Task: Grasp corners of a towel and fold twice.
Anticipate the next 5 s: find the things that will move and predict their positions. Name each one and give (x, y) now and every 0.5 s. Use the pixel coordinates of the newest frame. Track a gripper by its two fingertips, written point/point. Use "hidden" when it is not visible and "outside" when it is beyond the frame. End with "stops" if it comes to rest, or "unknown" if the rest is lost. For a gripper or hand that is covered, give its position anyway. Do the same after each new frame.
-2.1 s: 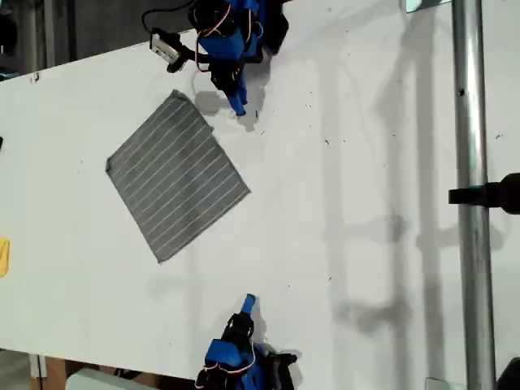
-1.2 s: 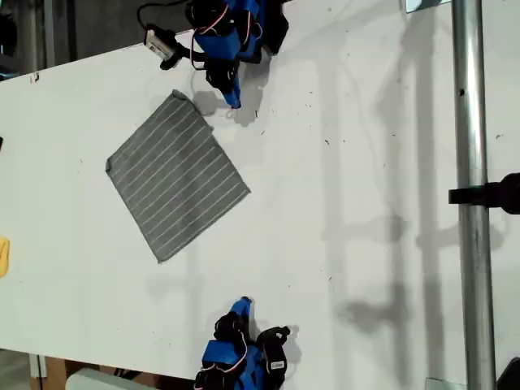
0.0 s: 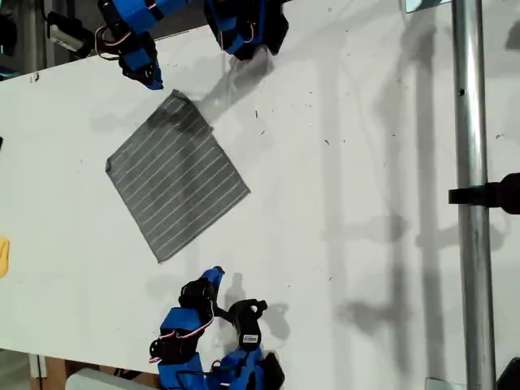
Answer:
gray striped towel: (176, 176) (176, 176) (176, 176) (177, 177) (178, 178) (180, 179) (180, 179) (180, 179) (180, 179) (186, 184) (201, 183)
robot's left gripper: (217, 263)/(217, 264) (206, 253)/(206, 253) (206, 253)/(206, 253) (206, 254)/(206, 254) (206, 254)/(206, 254) (207, 255)/(207, 255) stops
robot's right gripper: (158, 80)/(158, 80) (145, 86)/(145, 86) (157, 87)/(157, 88) (172, 93)/(172, 93) (181, 97)/(181, 97) (200, 117)/(200, 117) (188, 105)/(188, 106) (184, 104)/(184, 105) (193, 107)/(193, 107) (217, 116)/(217, 116) (248, 117)/(248, 117)

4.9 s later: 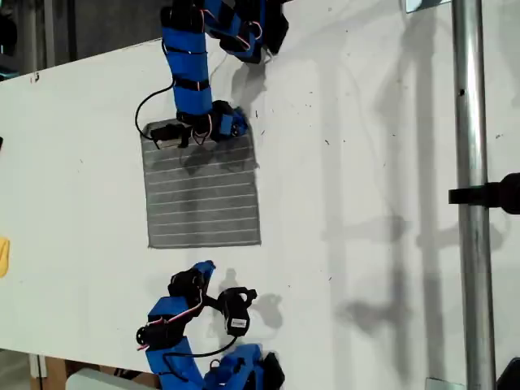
gray striped towel: (201, 184) (201, 177) (204, 174) (208, 172) (208, 172) (208, 172) (208, 172) (208, 172) (209, 171) (214, 165) (214, 165)
robot's left gripper: (208, 257)/(208, 257) (207, 259)/(207, 259) (207, 258)/(207, 258) (207, 258)/(207, 258) (207, 258)/(207, 259) (207, 257)/(207, 257) (211, 254)/(211, 254) (213, 255)/(213, 255) (216, 258)/(216, 258) (219, 256)/(219, 256) (240, 239)/(238, 248)
robot's right gripper: (244, 117)/(244, 117) (225, 109)/(225, 109) (205, 101)/(205, 101) (192, 94)/(192, 94) (186, 93)/(186, 93) (198, 92)/(198, 93) (225, 83)/(229, 109) (239, 76)/(241, 102) (245, 84)/(244, 107) (244, 87)/(244, 88) (244, 88)/(244, 89)

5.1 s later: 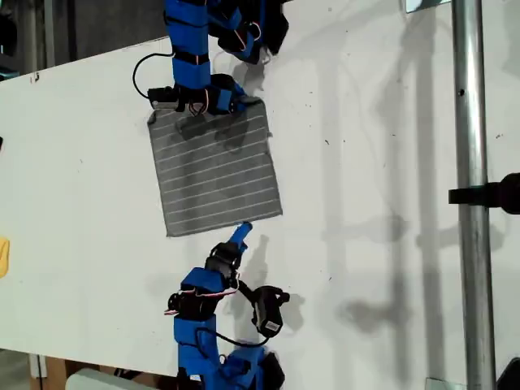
gray striped towel: (214, 165) (214, 165) (214, 165) (214, 165) (213, 166) (213, 170) (213, 172) (214, 171) (213, 173) (214, 180) (225, 191)
robot's left gripper: (244, 235)/(239, 249) (256, 216)/(247, 230) (265, 216)/(257, 229) (269, 215)/(262, 227) (269, 217)/(266, 223) (268, 223)/(268, 223) (257, 238)/(251, 254) (257, 225)/(251, 242) (267, 223)/(262, 239) (266, 234)/(266, 235) (271, 251)/(271, 251)
robot's right gripper: (244, 88)/(244, 89) (244, 88)/(244, 89) (244, 88)/(244, 89) (245, 91)/(245, 91) (245, 92)/(245, 92) (245, 95)/(245, 95) (244, 98)/(244, 98) (244, 98)/(244, 98) (244, 98)/(244, 98) (243, 103)/(243, 103) (268, 122)/(268, 123)

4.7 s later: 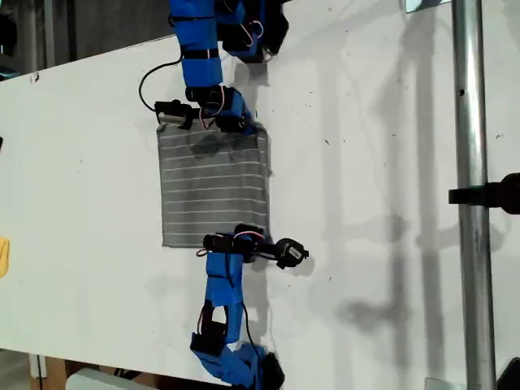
gray striped towel: (214, 184) (235, 196) (242, 202) (223, 198) (209, 193) stops
robot's left gripper: (265, 243)/(265, 243) (282, 260)/(281, 261) (285, 270)/(284, 271) (235, 261)/(234, 262) (195, 254)/(195, 255) (192, 260)/(192, 261) (216, 255)/(216, 256) (215, 259)/(214, 261) (208, 291)/(208, 306) (233, 306)/(234, 316) (246, 295)/(246, 296)
robot's right gripper: (249, 112)/(249, 112) (283, 131)/(283, 132) (282, 134)/(282, 134) (228, 131)/(228, 132) (181, 124)/(181, 125) (178, 124)/(178, 125) (203, 120)/(204, 120) (210, 121)/(210, 122) (200, 91)/(199, 109) (226, 83)/(221, 101) (232, 86)/(224, 110)

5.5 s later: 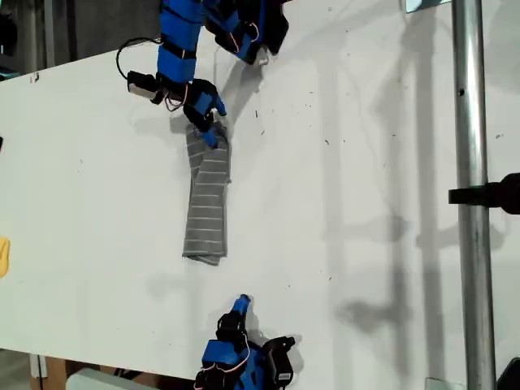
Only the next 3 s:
gray striped towel: (207, 193) (205, 203) (213, 163) (222, 164) (218, 183) (215, 188) (215, 188)
robot's right gripper: (221, 112)/(214, 135) (209, 135)/(205, 155) (210, 103)/(210, 103) (213, 154)/(213, 155) (208, 185)/(208, 196) (161, 159)/(159, 166) (221, 98)/(221, 99)

